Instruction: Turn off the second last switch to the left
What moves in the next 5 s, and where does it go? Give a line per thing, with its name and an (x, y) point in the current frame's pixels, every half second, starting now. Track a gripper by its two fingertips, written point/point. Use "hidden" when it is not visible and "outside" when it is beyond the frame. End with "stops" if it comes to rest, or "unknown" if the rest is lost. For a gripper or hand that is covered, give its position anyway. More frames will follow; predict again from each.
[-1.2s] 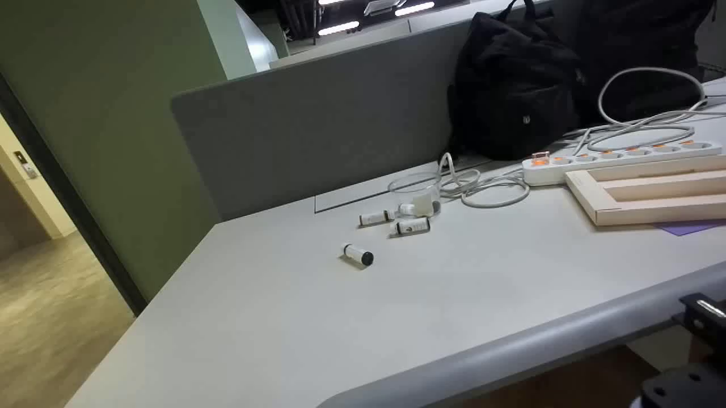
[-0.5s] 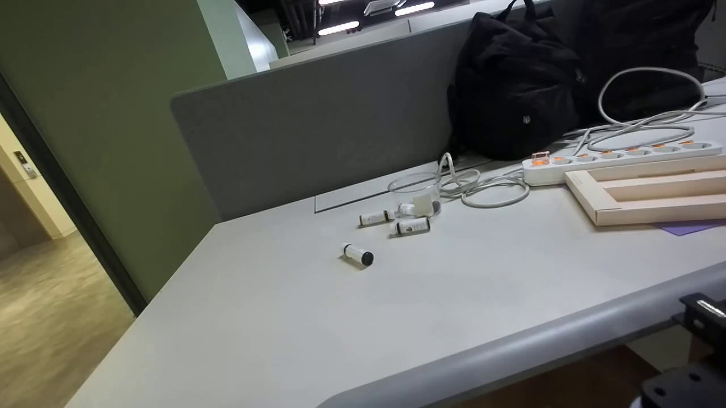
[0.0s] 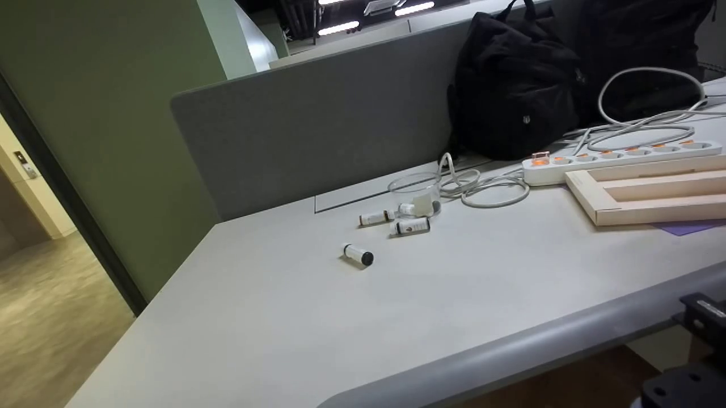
black robot gripper: outside outside (557, 44)/(627, 28) (562, 76)/(609, 65) (568, 112)/(589, 108) (570, 140)/(576, 139) (570, 149)/(576, 148) (570, 154)/(576, 153) (567, 157)/(573, 156) (563, 158)/(568, 156) (561, 158)/(566, 156)

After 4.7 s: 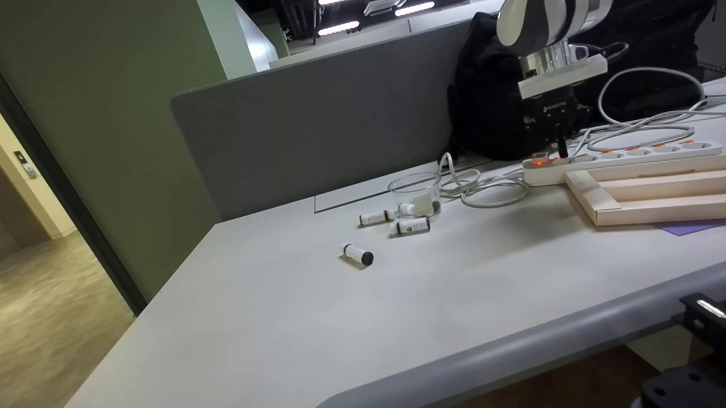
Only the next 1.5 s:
black robot gripper: (561, 158)/(566, 156) (560, 158)/(566, 156) (552, 160)/(558, 159) (543, 162)/(549, 161)

